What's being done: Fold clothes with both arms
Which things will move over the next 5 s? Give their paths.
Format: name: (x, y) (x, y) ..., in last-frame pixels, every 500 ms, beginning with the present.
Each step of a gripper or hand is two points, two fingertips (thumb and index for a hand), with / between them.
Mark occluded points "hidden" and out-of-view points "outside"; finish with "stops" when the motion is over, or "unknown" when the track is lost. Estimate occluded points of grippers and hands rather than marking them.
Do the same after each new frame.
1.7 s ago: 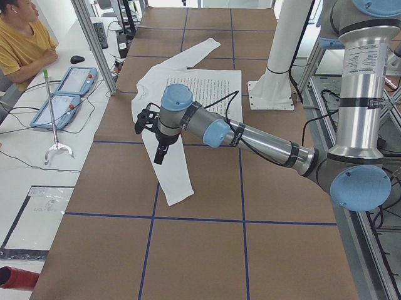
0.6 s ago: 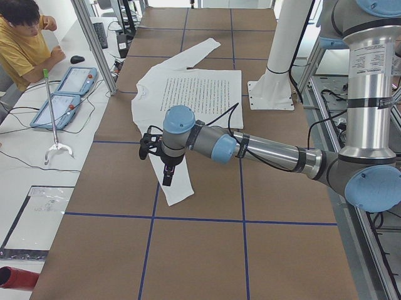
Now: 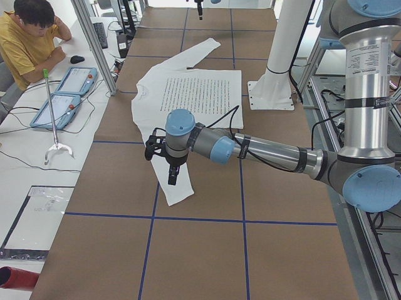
robot's left gripper: (172, 182)/(176, 163) (170, 184)/(175, 164) (169, 183)/(174, 163) (169, 182)/(174, 163) (169, 182)/(175, 163) (170, 182)/(176, 163) (170, 180)/(176, 160) (170, 178)/(176, 159) (170, 174)/(176, 155) (170, 171)/(177, 152) (170, 170)/(176, 151)
robot's right gripper: (202, 22)/(201, 17) (206, 31)/(208, 27) (208, 38)/(212, 35) (208, 40)/(212, 37) (209, 41)/(213, 38) (211, 41)/(213, 40) (212, 40)/(212, 40) (207, 39)/(207, 39) (190, 45)/(190, 45) (164, 63)/(164, 63) (157, 85)/(157, 85)

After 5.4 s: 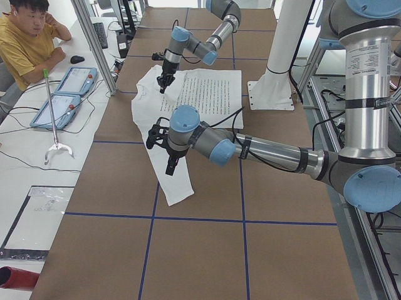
robot's left gripper: (170, 171)/(176, 152) (171, 172)/(177, 152) (174, 177)/(181, 159) (172, 197)/(176, 179) (169, 202)/(172, 185) (167, 204)/(171, 188) (170, 205)/(173, 191) (171, 207)/(174, 195) (172, 205)/(173, 199) (172, 178)/(172, 177) (176, 123)/(176, 122)
robot's right gripper: (162, 94)/(162, 94) (165, 99)/(165, 99) (163, 101)/(171, 99) (164, 92)/(174, 91) (169, 79)/(178, 78) (170, 77)/(179, 76) (170, 77)/(179, 76) (170, 77)/(179, 76) (170, 77)/(179, 76) (170, 72)/(179, 71) (171, 53)/(178, 52)

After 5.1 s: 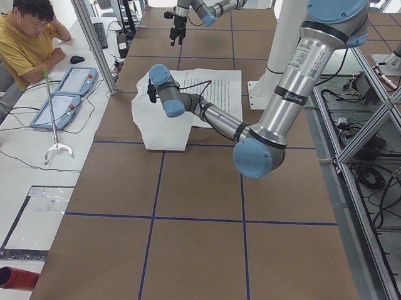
white long-sleeve shirt with printed text: (183, 105) (184, 103) (185, 100) stops
hand on the right: (51, 22)/(49, 19) (50, 21)/(47, 17) (48, 20)/(45, 14) (46, 18)/(43, 12) (48, 25)/(47, 22) (51, 32)/(52, 33) (53, 39)/(56, 42) (58, 41)/(62, 45) (63, 44)/(68, 48) (65, 46)/(70, 50) (65, 47)/(70, 51)
robot's left gripper: (178, 107)/(178, 107) (181, 76)/(181, 76) (180, 65)/(180, 64) (183, 61)/(183, 61) (183, 61)/(183, 61) (185, 60)/(185, 59) (184, 60)/(183, 58) (183, 61)/(182, 50) (184, 74)/(183, 63) (187, 94)/(188, 81) (191, 102)/(190, 87)
robot's right gripper: (172, 48)/(179, 47) (177, 38)/(184, 37) (184, 32)/(189, 30) (186, 30)/(190, 28) (186, 30)/(191, 28) (186, 30)/(191, 28) (186, 30)/(190, 28) (187, 32)/(192, 30) (199, 46)/(206, 44) (222, 63)/(229, 60) (237, 70)/(244, 67)

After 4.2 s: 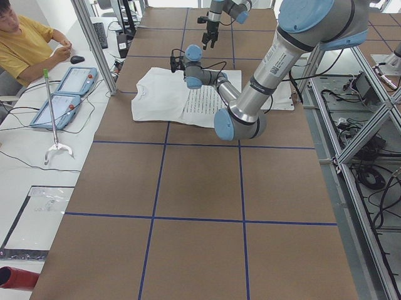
robot's left gripper: (185, 81)/(184, 70) (189, 98)/(189, 84) (191, 103)/(191, 88) (192, 103)/(191, 88) (192, 103)/(191, 88) (191, 103)/(190, 88) (191, 103)/(190, 88) (193, 102)/(191, 87) (212, 115)/(208, 101) (237, 124)/(231, 113) (242, 128)/(237, 120)
robot's right gripper: (207, 52)/(214, 50) (229, 67)/(236, 63) (239, 71)/(245, 68) (239, 72)/(245, 69) (239, 73)/(245, 69) (239, 73)/(244, 70) (239, 72)/(241, 71) (237, 71)/(237, 71) stops

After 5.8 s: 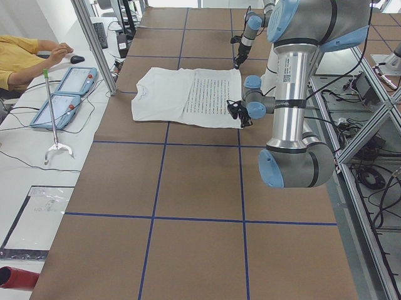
white long-sleeve shirt with printed text: (187, 97) (188, 96) (190, 94) (193, 93) (190, 94) (184, 95) (178, 95) (172, 95) stops
robot's left gripper: (242, 127)/(242, 127) (243, 122)/(243, 122) (247, 110)/(247, 110) (252, 98)/(251, 98) (233, 91)/(233, 91) (188, 93)/(188, 93) (157, 101)/(156, 100) (143, 111)/(143, 111) (141, 116)/(141, 116) (142, 117)/(142, 117) (144, 122)/(144, 121)
robot's right gripper: (236, 69)/(236, 69) (235, 68)/(235, 68) (238, 60)/(238, 60) (240, 52)/(240, 52) (222, 49)/(222, 49) (193, 47)/(193, 47) (170, 53)/(171, 53) (158, 60)/(158, 60) (157, 63)/(157, 63) (156, 63)/(156, 63) (153, 65)/(156, 63)

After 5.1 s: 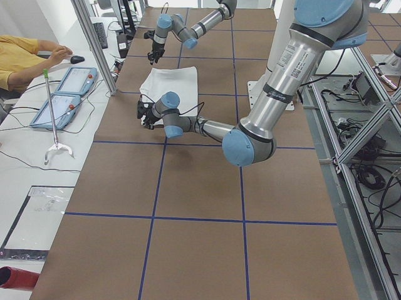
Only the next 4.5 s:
white long-sleeve shirt with printed text: (169, 96) (169, 96) (169, 96) (169, 96) (169, 96) (170, 96) (175, 93) (197, 86) (219, 79) (227, 77)
robot's left gripper: (145, 124)/(145, 121) (147, 123)/(147, 117) (149, 123)/(150, 115) (150, 121)/(151, 113) (150, 121)/(151, 112) (150, 121)/(151, 112) (151, 118)/(152, 110) (162, 106)/(164, 97) (183, 94)/(183, 84) (197, 94)/(195, 84)
robot's right gripper: (152, 65)/(156, 63) (159, 62)/(167, 60) (174, 62)/(183, 61) (182, 65)/(190, 64) (187, 68)/(195, 66) (191, 69)/(194, 68) (198, 64)/(199, 64) (227, 55)/(227, 55) (258, 50)/(258, 50) (250, 54)/(256, 48)

